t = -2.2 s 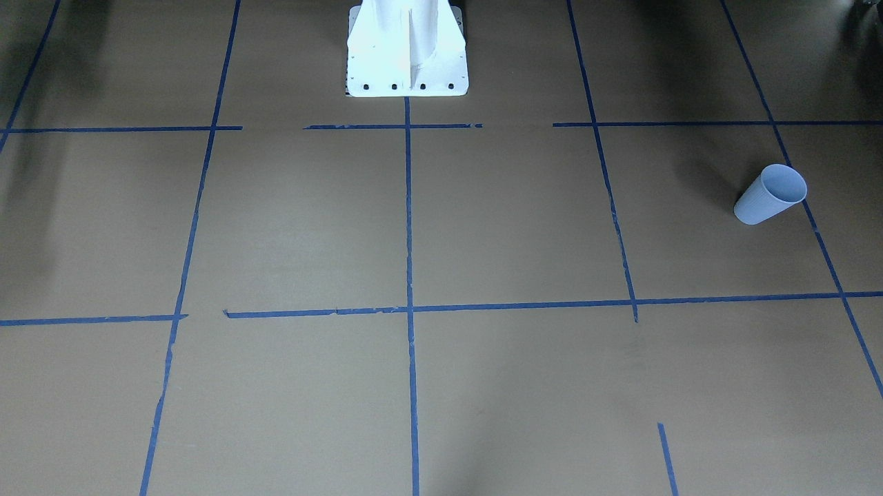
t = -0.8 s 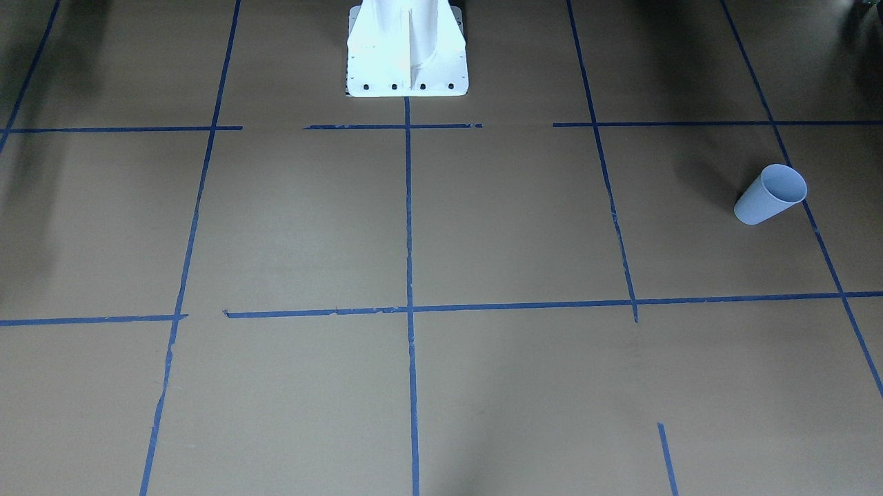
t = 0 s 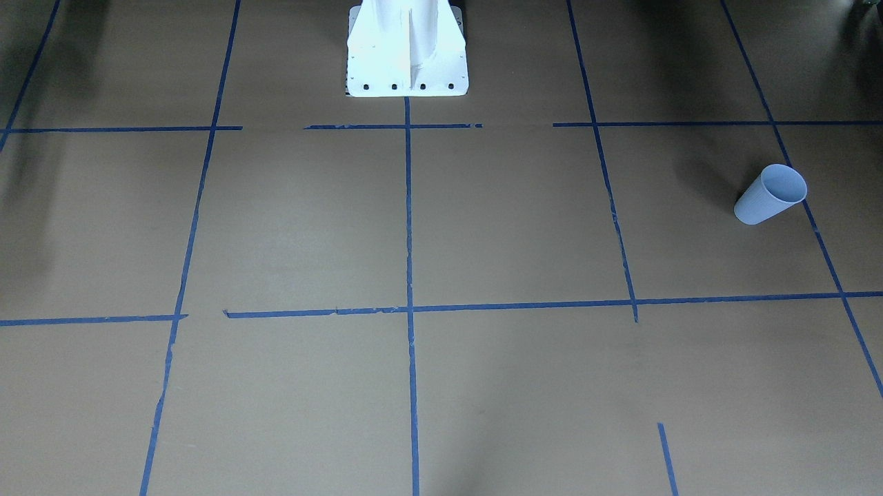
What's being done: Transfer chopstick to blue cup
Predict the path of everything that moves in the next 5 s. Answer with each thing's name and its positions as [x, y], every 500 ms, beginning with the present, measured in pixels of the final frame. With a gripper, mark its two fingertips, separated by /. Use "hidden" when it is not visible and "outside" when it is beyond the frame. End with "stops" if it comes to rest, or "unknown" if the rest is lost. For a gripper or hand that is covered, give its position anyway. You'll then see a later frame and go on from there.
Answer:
blue cup: [770, 194] [770, 194] [770, 194] [770, 195] [771, 197] [708, 200] [594, 203] [462, 214] [419, 218] [411, 219] [410, 219]
robot's left gripper: outside outside/[866, 185] [858, 192]/[816, 195] [830, 189]/[791, 192] [807, 193]/[797, 193] [783, 192]/[781, 192] [601, 192]/[600, 192] [467, 201]/[465, 202] [441, 204]/[439, 205] [430, 207]/[426, 208] [448, 196]/[413, 200]

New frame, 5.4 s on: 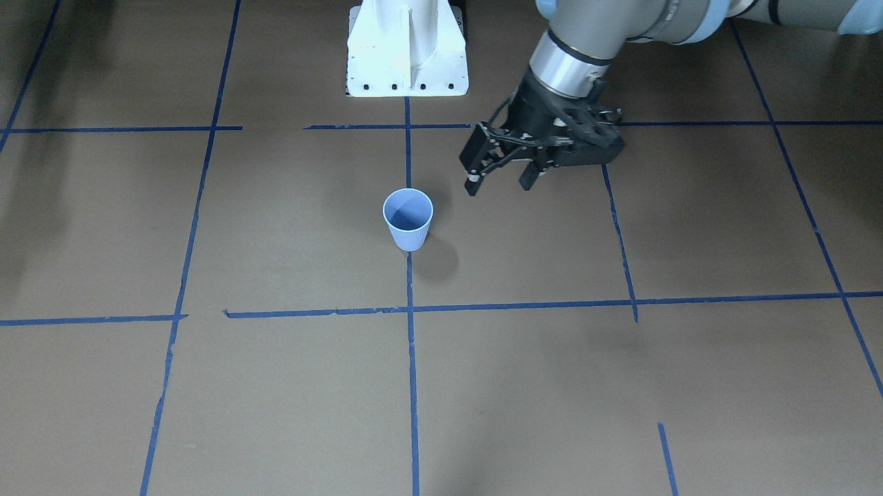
pink chopstick: hidden hidden hidden hidden hidden hidden hidden hidden hidden [48, 182] [163, 180]
robot's left gripper: [518, 188]/[468, 192] [548, 195]/[500, 203] [550, 196]/[503, 204] [551, 196]/[504, 204] [560, 192]/[513, 200] [563, 190]/[516, 198] [566, 187]/[520, 195] [565, 186]/[519, 194] [571, 183]/[526, 191] [632, 190]/[587, 199] [686, 196]/[641, 207]
robot's right gripper: outside outside outside outside outside outside outside outside outside outside [223, 113]/[219, 113]

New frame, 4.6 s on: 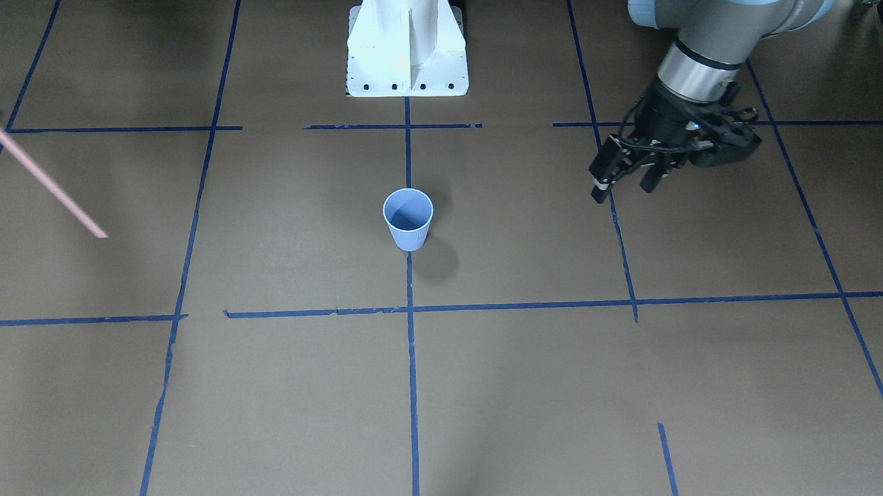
pink chopstick: [48, 182] [182, 179] [315, 176] [381, 178] [382, 183] [383, 189] stops
robot's left gripper: [642, 192]/[597, 201] [689, 196]/[644, 208] [697, 195]/[653, 207] [696, 194]/[652, 207] [695, 193]/[651, 206] [694, 193]/[650, 206] [703, 193]/[657, 204] [785, 185]/[733, 190] outside/[844, 169] outside outside
robot's right gripper: [9, 109]/[6, 109] [246, 115]/[241, 115] [347, 132]/[342, 132] [367, 132]/[363, 132] [375, 139]/[370, 138] [389, 139]/[358, 136] [363, 153]/[312, 148] [192, 202]/[142, 200] [2, 200]/outside outside outside

